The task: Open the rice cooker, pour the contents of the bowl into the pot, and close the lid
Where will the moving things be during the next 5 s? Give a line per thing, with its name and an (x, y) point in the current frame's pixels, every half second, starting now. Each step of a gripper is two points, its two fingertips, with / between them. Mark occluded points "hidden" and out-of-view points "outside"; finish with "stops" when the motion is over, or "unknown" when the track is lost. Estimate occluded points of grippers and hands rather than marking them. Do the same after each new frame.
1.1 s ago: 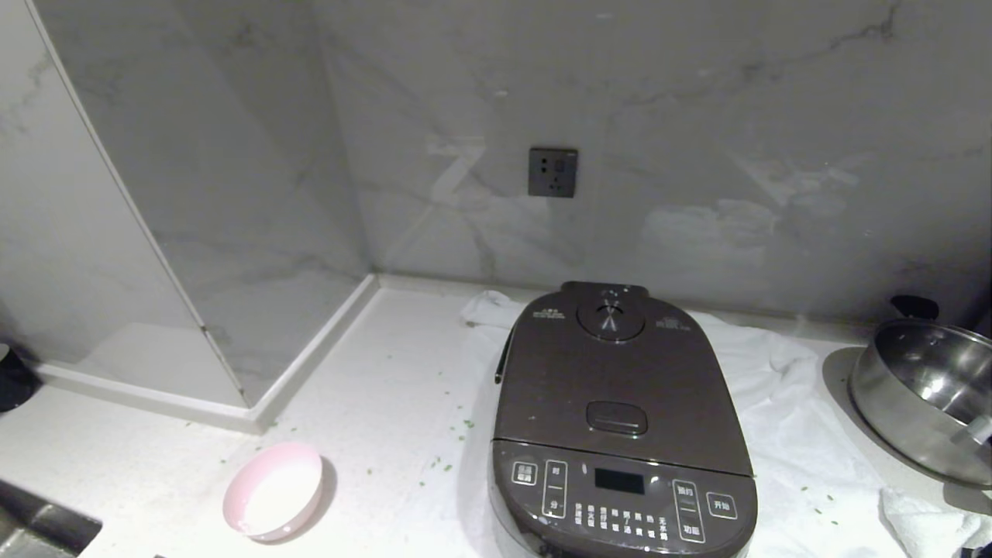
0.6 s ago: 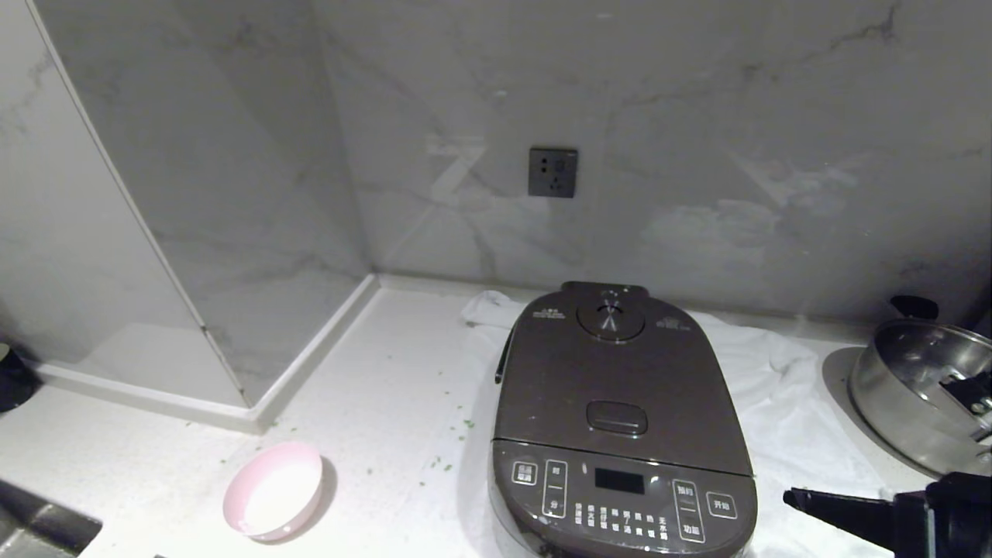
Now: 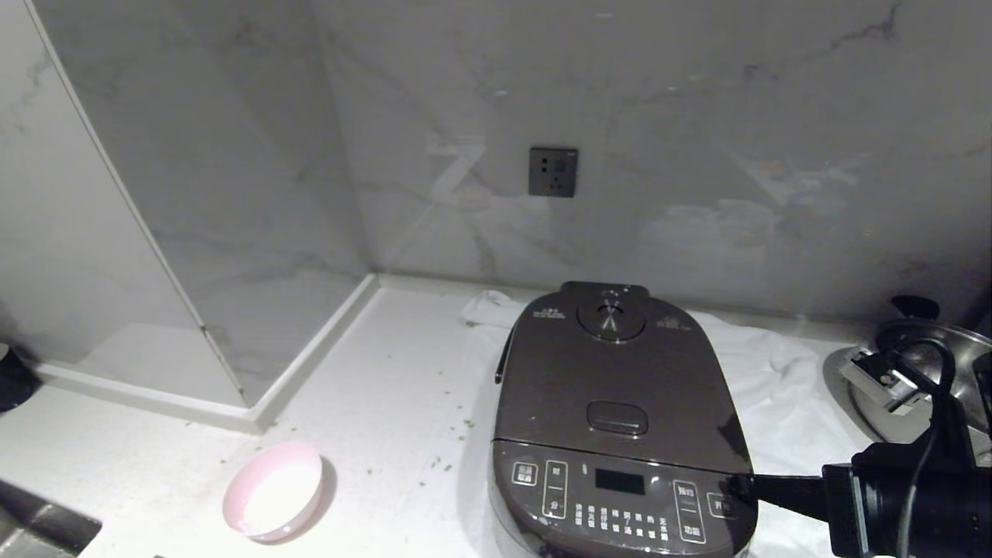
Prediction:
robot's right gripper: (735, 486)/(736, 486) (742, 527)/(743, 527) (723, 513)/(724, 513) (709, 509)/(710, 509) (722, 497)/(723, 497) (852, 401)/(853, 401) outside outside outside outside outside

